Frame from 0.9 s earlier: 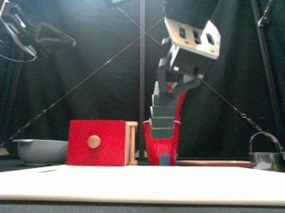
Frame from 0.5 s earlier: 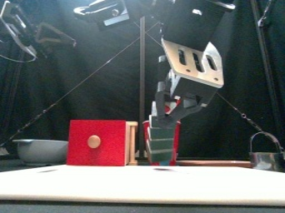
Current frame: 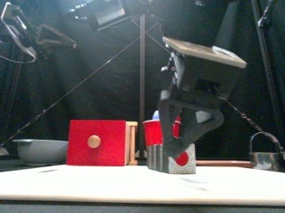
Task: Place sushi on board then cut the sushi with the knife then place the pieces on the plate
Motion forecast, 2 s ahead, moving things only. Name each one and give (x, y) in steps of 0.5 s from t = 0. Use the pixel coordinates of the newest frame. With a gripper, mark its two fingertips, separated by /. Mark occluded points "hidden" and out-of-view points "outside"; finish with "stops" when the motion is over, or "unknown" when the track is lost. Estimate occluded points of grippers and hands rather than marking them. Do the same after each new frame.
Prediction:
left gripper: (76, 44)/(74, 46) (76, 45)/(74, 48) (76, 46)/(74, 48) (76, 51)/(74, 53) (77, 56)/(75, 58)
right gripper: (172, 156)/(166, 151) (177, 67)/(184, 66) (200, 77)/(206, 75) (207, 87)/(203, 84) (204, 92)/(191, 90)

